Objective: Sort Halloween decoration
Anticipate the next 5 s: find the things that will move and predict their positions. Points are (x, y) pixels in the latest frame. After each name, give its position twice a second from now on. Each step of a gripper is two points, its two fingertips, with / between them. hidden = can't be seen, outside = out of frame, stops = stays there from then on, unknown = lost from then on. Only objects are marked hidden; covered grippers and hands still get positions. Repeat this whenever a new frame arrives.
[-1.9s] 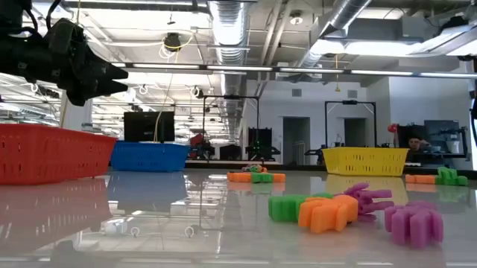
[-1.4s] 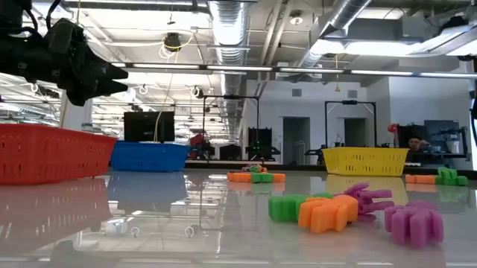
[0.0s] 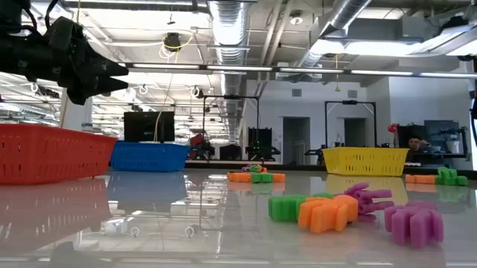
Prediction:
orange toy spider: (275, 178) (275, 178) (275, 178) (275, 178) (275, 178) (275, 178) (275, 178) (286, 167) (331, 119) (360, 124) hidden
robot's left gripper: (127, 86)/(128, 75) (124, 89)/(128, 78) (131, 80)/(129, 63) (160, 49)/(153, 34) (178, 53)/(170, 47) (178, 53)/(171, 47) (178, 53)/(171, 48) (178, 54)/(171, 49) stops
robot's right gripper: outside outside outside (351, 6)/(342, 19) (280, 124)/(279, 127) (270, 169)/(273, 166) (273, 186)/(277, 183) (278, 164)/(278, 164) (329, 109)/(329, 109) (360, 123)/(363, 122) (357, 126)/(366, 125)

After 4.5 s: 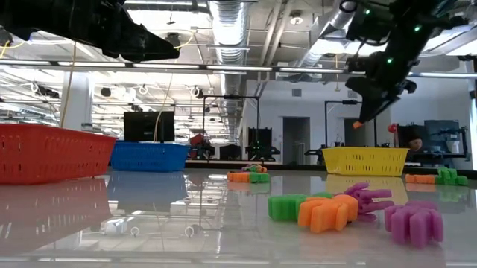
green toy spider: (451, 180) (451, 180) (451, 180) (451, 180) (451, 180) (451, 180) (451, 180) (451, 180) (443, 171) (422, 150) (421, 169)
green toy spider: (447, 173) (447, 173) (447, 173) (447, 173) (447, 173) (447, 173) (447, 173) (449, 174) (444, 167) (425, 144) (399, 165)
robot's left gripper: (178, 56)/(173, 51) (178, 56)/(173, 51) (170, 32)/(162, 23) (149, 17)/outside (150, 19)/(138, 2) (150, 20)/(138, 3) (150, 22)/(138, 5) stops
robot's right gripper: (360, 123)/(363, 122) (357, 126)/(366, 125) (323, 98)/(328, 104) (299, 97)/(298, 105) (436, 117)/(435, 116) (443, 155)/(452, 145) (438, 175)/(449, 167) (439, 175)/(448, 168) (446, 185)/(451, 182) (415, 146)/(417, 144) (420, 165)/(426, 158)

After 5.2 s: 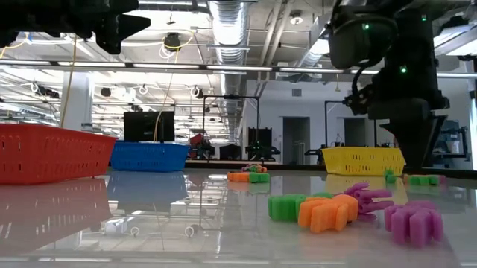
green toy spider: (423, 180) (423, 180) (426, 176) (369, 136) (190, 62) (57, 75) (38, 121) (19, 167) stops
robot's left gripper: (150, 24)/(140, 8) (150, 24)/(140, 8) (150, 24)/(140, 8) (151, 26)/(141, 10) (150, 44)/(152, 35) (133, 76)/(136, 72) (131, 75)/(134, 70) (131, 75)/(134, 71) (131, 76)/(133, 72) (132, 75)/(134, 69) (134, 76)/(137, 69)
robot's right gripper: (416, 171)/(423, 164) (418, 178)/(424, 172) (423, 194)/(426, 189) (398, 155)/(398, 154) (174, 37)/(176, 40) (46, 73)/(51, 75) (68, 112)/(80, 118) (94, 83)/(109, 97) (276, 47)/(267, 64) (373, 55)/(335, 90) outside

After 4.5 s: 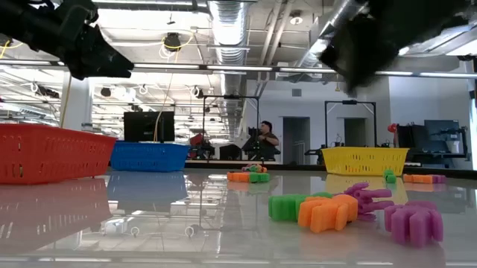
robot's right gripper: (398, 66)/(352, 100) outside outside outside outside outside (410, 90)/(408, 92) outside outside outside outside

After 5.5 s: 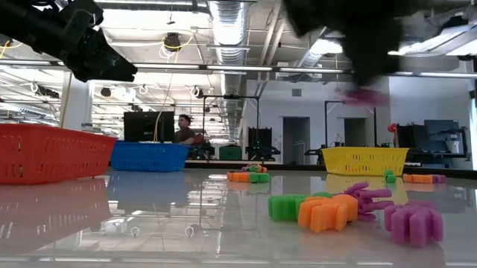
purple toy spider: (364, 97) (290, 108) (216, 119) (167, 126) hidden hidden hidden hidden hidden hidden hidden
green toy spider: (259, 178) (259, 178) (259, 178) (259, 178) (259, 178) (259, 178) (259, 178) (259, 178) (258, 172) (255, 157) (253, 143)
robot's left gripper: (135, 78)/(137, 72) (135, 78)/(137, 72) (135, 79)/(136, 74) (134, 80)/(135, 76) (131, 85)/(133, 82) (137, 74)/(139, 68) (154, 68)/(154, 58) (164, 64)/(158, 47) (168, 54)/(161, 35) stops
robot's right gripper: (341, 97)/(342, 99) (172, 53)/(173, 54) (153, 106)/(155, 108) (166, 115)/(173, 119) (219, 109)/(223, 116) (291, 120)/(283, 123) (246, 129)/(239, 125) (259, 153)/(252, 148) (258, 153)/(251, 150) (255, 181)/(249, 175) (257, 179)/(254, 176)

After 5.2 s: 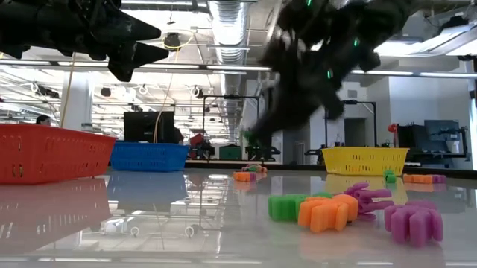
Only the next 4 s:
green toy spider: (252, 137) (148, 86) (96, 107) hidden hidden hidden hidden hidden hidden
robot's left gripper: (167, 54)/(161, 37) (168, 59)/(168, 44) (144, 49)/(146, 35) (144, 46)/(144, 32) (144, 55)/(144, 42) stops
robot's right gripper: (247, 139)/(245, 138) (141, 92)/(142, 93) (66, 98)/(70, 99) (101, 98)/(113, 101) (345, 90)/(332, 98) (429, 139)/(421, 140) (443, 160)/(425, 156) (436, 160)/(419, 156) (439, 167)/(423, 164)

